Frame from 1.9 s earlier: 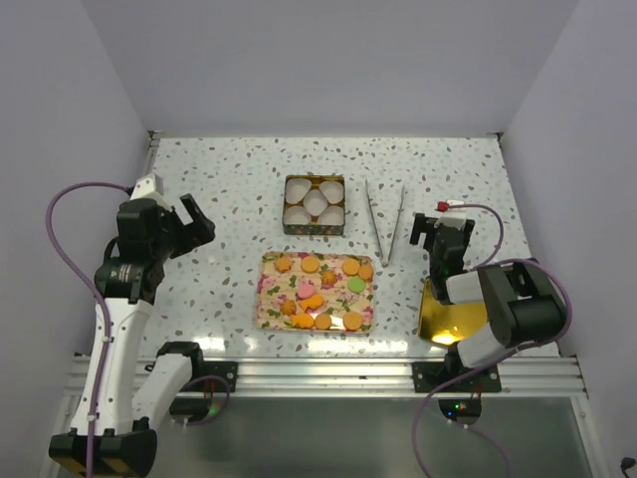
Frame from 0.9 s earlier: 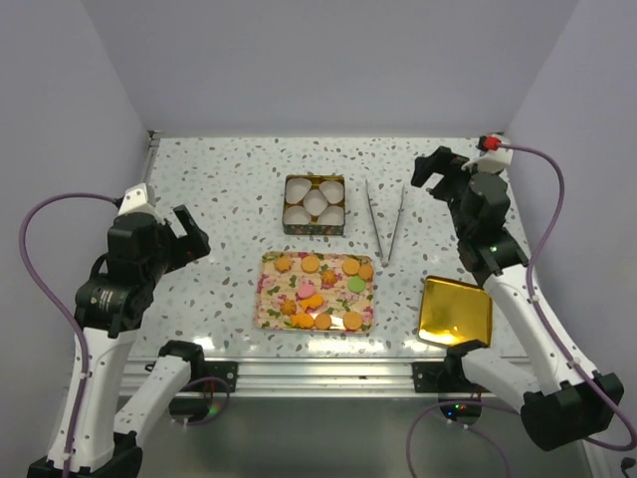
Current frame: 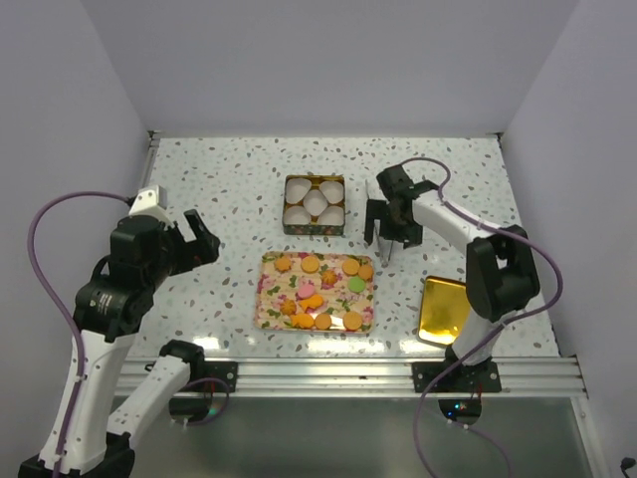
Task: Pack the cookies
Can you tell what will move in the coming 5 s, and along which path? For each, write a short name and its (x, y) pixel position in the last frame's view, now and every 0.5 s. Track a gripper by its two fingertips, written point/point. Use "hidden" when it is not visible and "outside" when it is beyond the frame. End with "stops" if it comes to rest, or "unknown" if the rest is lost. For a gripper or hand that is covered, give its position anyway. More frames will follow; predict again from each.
metal tongs: (385, 223) (385, 223) (387, 221) (403, 199) (395, 227) (365, 291) (348, 290) (344, 285) (337, 288) (336, 288) (329, 265)
robot's right gripper: (371, 243)/(403, 247) (371, 238)/(402, 241) (381, 234)/(398, 236) (395, 196)/(414, 199) (401, 223)/(419, 227) (368, 309)/(386, 307) (340, 294)/(358, 291) (340, 295)/(359, 290) (335, 300)/(353, 295) (338, 304)/(353, 299) (323, 277)/(336, 274)

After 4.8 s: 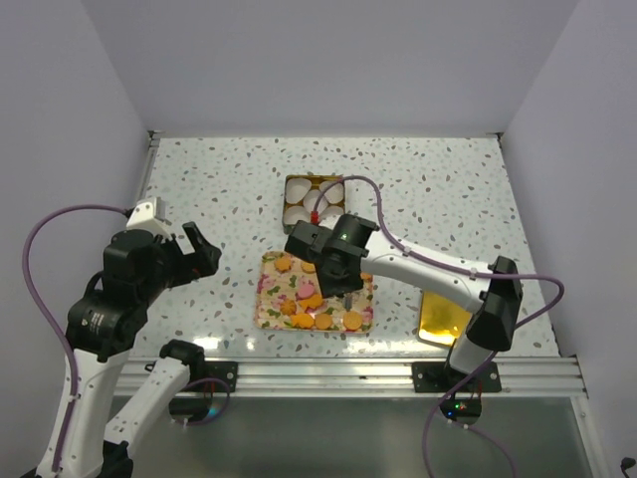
metal tongs: (334, 281) (319, 230) (308, 197) (306, 193) (307, 192) (308, 186) (320, 224) (326, 270) (321, 280) (317, 286) (317, 288)
robot's left gripper: (182, 259)/(219, 250) (179, 254)/(217, 246) (183, 251)/(221, 243) (183, 247)/(222, 240) (185, 246)/(224, 238) (182, 246)/(221, 238) (182, 247)/(221, 240) (191, 257)/(228, 250) (190, 259)/(227, 252) stops
robot's right gripper: (334, 294)/(347, 290) (303, 232)/(317, 231) (309, 205)/(321, 204) (305, 199)/(317, 199) (303, 196)/(317, 197) (304, 193)/(320, 194) (312, 226)/(330, 225) (329, 294)/(349, 291) (319, 297)/(339, 293) (313, 297)/(330, 292) (317, 298)/(330, 294)

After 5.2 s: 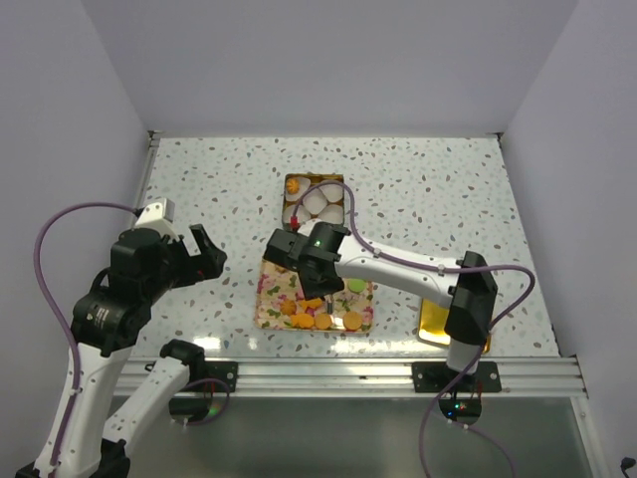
metal tongs: (317, 283) (324, 231) (333, 194) (334, 185) (336, 186) (337, 186) (337, 183) (343, 181) (334, 241) (324, 276) (319, 298)
round orange cookie: hidden hidden (327, 167) hidden hidden hidden (332, 189) (332, 193) hidden (332, 194) (332, 194)
robot's left gripper: (188, 261)/(224, 254) (188, 259)/(225, 252) (190, 258)/(226, 251) (189, 253)/(226, 246) (188, 252)/(225, 245) (188, 252)/(225, 245) (187, 251)/(225, 244) (181, 253)/(219, 245) (178, 258)/(216, 250) (180, 265)/(217, 257) (176, 272)/(213, 263)
robot's right gripper: (318, 293)/(331, 290) (314, 243)/(328, 241) (333, 200)/(346, 200) (333, 195)/(346, 196) (334, 197)/(346, 197) (337, 195)/(349, 196) (335, 192)/(350, 193) (339, 191)/(355, 192) (329, 240)/(347, 239) (322, 293)/(338, 290) (314, 311)/(332, 306)

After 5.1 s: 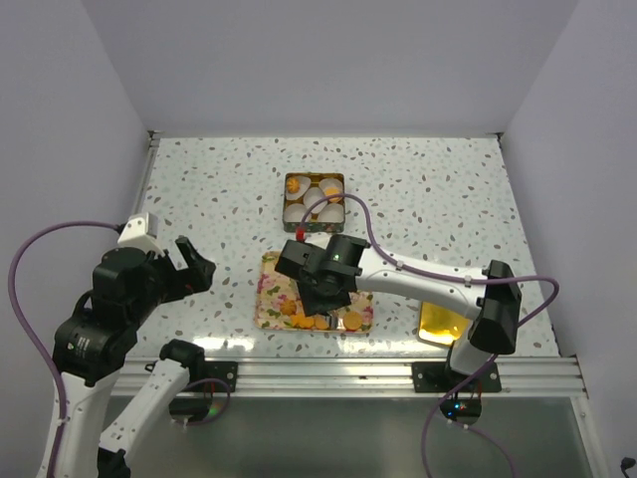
metal tongs: (317, 303) (319, 306) (319, 299) (321, 244) (321, 208) (320, 200) (319, 198) (320, 195) (318, 200) (313, 250) (297, 269)
robot's left gripper: (175, 272)/(213, 264) (176, 273)/(213, 264) (175, 273)/(212, 264) (175, 273)/(213, 263) (173, 264)/(213, 255) (172, 259)/(213, 253) (177, 251)/(217, 246) (177, 251)/(218, 245) (173, 254)/(213, 246) (157, 265)/(198, 253) (178, 276)/(217, 271)
robot's right gripper: (313, 312)/(332, 307) (316, 316)/(334, 310) (317, 313)/(331, 309) (319, 257)/(333, 255) (317, 220)/(331, 219) (323, 206)/(335, 206) (316, 205)/(333, 205) (316, 202)/(335, 202) (312, 211)/(332, 209) (313, 260)/(334, 254) (294, 278)/(316, 272)

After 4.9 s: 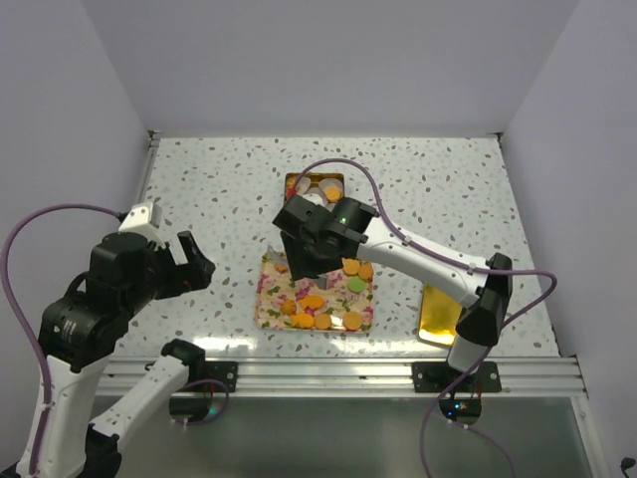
metal tongs: (298, 268) (294, 272) (293, 275) (295, 270) (305, 228) (306, 211) (303, 213) (310, 211) (330, 262) (336, 307) (328, 321)
orange flower-shaped cookie: (283, 264) hidden hidden hidden hidden hidden hidden (297, 216) stops
robot's right gripper: (298, 275)/(320, 270) (291, 284)/(313, 278) (292, 289)/(310, 283) (295, 285)/(307, 281) (311, 220)/(324, 219) (306, 225)/(318, 223) (300, 227)/(316, 224) (303, 223)/(320, 220) (320, 269)/(339, 264) (336, 324)/(355, 317) (324, 333)/(343, 325)

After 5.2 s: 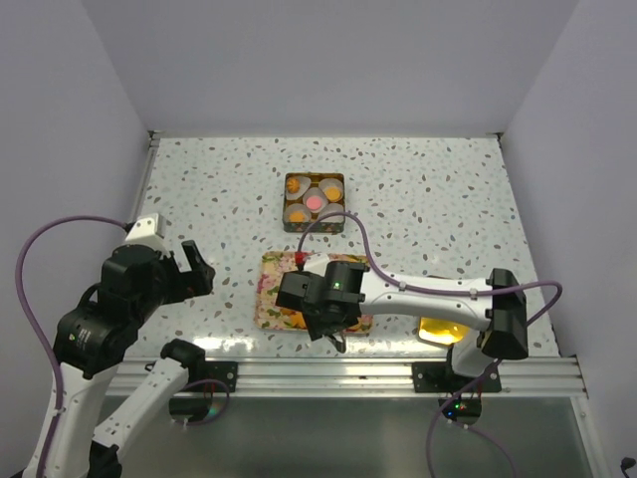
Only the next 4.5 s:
metal tongs: (323, 322) (324, 327) (324, 275) (323, 222) (335, 209) (336, 214) (333, 213) (348, 201) (387, 202) (400, 228)
robot's right gripper: (320, 332)/(340, 324) (321, 337)/(339, 329) (313, 327)/(328, 322) (313, 238)/(328, 237) (335, 214)/(348, 214) (331, 225)/(344, 224) (327, 225)/(345, 224) (332, 204)/(354, 204) (379, 223)/(400, 226) (391, 245)/(410, 249)

